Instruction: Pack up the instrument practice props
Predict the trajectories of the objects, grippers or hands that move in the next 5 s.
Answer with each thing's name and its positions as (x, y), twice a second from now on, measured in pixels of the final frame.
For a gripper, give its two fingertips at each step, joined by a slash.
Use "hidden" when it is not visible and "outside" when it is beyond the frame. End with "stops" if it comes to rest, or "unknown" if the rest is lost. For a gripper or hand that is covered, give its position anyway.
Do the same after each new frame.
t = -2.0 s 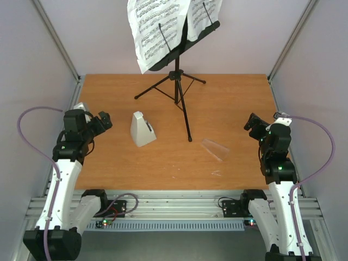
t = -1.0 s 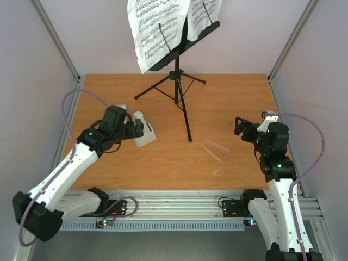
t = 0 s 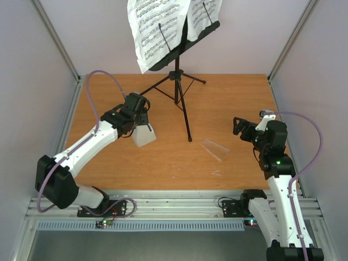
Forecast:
white metronome: (142, 130) (145, 130) (153, 129) (158, 130) (158, 130) (158, 130) (158, 129) (158, 128) (159, 125) stops
robot's left gripper: (133, 115)/(145, 114) (136, 114)/(146, 115) (152, 114)/(159, 118) (149, 114)/(165, 124) (141, 133)/(159, 136) (146, 143)/(161, 142) (148, 139)/(162, 139) (148, 136)/(161, 136) (149, 126)/(162, 127) (140, 125)/(155, 126) (133, 131)/(148, 131)
robot's right gripper: (233, 120)/(254, 118) (232, 120)/(253, 118) (230, 121)/(250, 118) (223, 123)/(241, 119) (208, 127)/(222, 119) (208, 127)/(221, 117) (208, 128)/(220, 118) (208, 128)/(219, 118) (202, 131)/(212, 121) (181, 139)/(189, 131) (172, 129)/(179, 125)

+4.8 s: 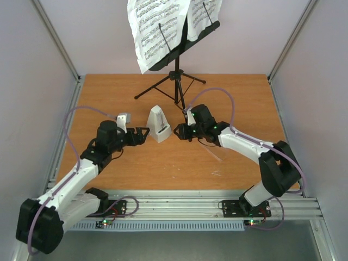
white metronome: (159, 125) (159, 125) (159, 125) (159, 125) (159, 125) (158, 125) (155, 126) (152, 128) stops
robot's left gripper: (135, 129)/(149, 130) (133, 133)/(148, 133) (133, 134)/(148, 133) (133, 134)/(148, 134) (133, 135)/(147, 135) (132, 136)/(147, 136) (132, 136)/(146, 136) (130, 132)/(145, 132) (135, 114)/(155, 114) (136, 113)/(156, 114) (141, 112)/(156, 113)
robot's right gripper: (174, 132)/(181, 127) (171, 128)/(176, 123) (166, 126)/(171, 122) (163, 127)/(167, 123) (164, 127)/(168, 123) (164, 126)/(168, 122) (161, 129)/(165, 125) (154, 139)/(158, 133) (166, 139)/(175, 126) (176, 137)/(188, 124) (178, 139)/(190, 127)

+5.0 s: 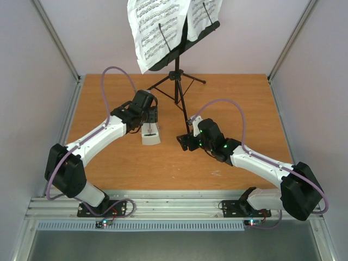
white metronome: (151, 128) (151, 130) (158, 139) (164, 147) stops
robot's left gripper: (142, 112)/(156, 113) (145, 113)/(155, 114) (153, 125)/(163, 127) (157, 133)/(174, 138) (143, 123)/(163, 127) (146, 126)/(162, 129) (148, 127)/(162, 130) (148, 127)/(163, 129) (149, 128)/(163, 129) (152, 129)/(164, 130) (155, 131)/(165, 132)
robot's right gripper: (178, 139)/(190, 127) (178, 140)/(191, 128) (181, 139)/(193, 127) (186, 141)/(201, 126) (180, 147)/(191, 128) (168, 147)/(174, 126) (163, 146)/(168, 124) (161, 145)/(166, 123) (161, 143)/(167, 122) (163, 145)/(169, 125) (163, 145)/(169, 125)

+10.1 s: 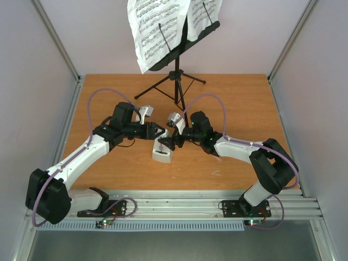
robot's left gripper: (158, 130)/(165, 131) (158, 130)/(166, 131) (154, 129)/(166, 130) (138, 135)/(154, 136) (141, 147)/(155, 149) (148, 147)/(159, 150) (151, 149)/(161, 153) (155, 154)/(165, 158) (155, 152)/(166, 156) (135, 131)/(153, 134) (131, 118)/(149, 121)
robot's right gripper: (160, 141)/(165, 121) (161, 140)/(166, 120) (166, 141)/(171, 118) (182, 143)/(192, 123) (192, 141)/(203, 131) (182, 150)/(191, 145) (176, 142)/(183, 138) (169, 135)/(175, 132) (165, 132)/(172, 128) (196, 125)/(211, 119) (214, 134)/(231, 134)

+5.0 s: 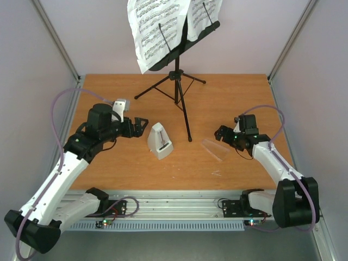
clear plastic metronome cover: (216, 150) (216, 150) (214, 150) (208, 150) (208, 150) (208, 150) (208, 150) (206, 146) (194, 141) (174, 139) (169, 137)
robot's left gripper: (129, 118)/(148, 122) (118, 116)/(139, 121) (116, 118)/(137, 123) (115, 119)/(136, 124) (114, 119)/(136, 124) (114, 119)/(136, 124) (114, 119)/(136, 124) (114, 119)/(136, 125) (113, 120)/(135, 125) stops
robot's right gripper: (214, 135)/(231, 135) (211, 139)/(228, 139) (209, 143)/(224, 142) (199, 153)/(215, 148) (200, 148)/(215, 142) (199, 151)/(212, 145) (200, 151)/(211, 145) (200, 144)/(211, 139) (189, 143)/(198, 134) (165, 143)/(173, 130) (159, 139)/(168, 128)

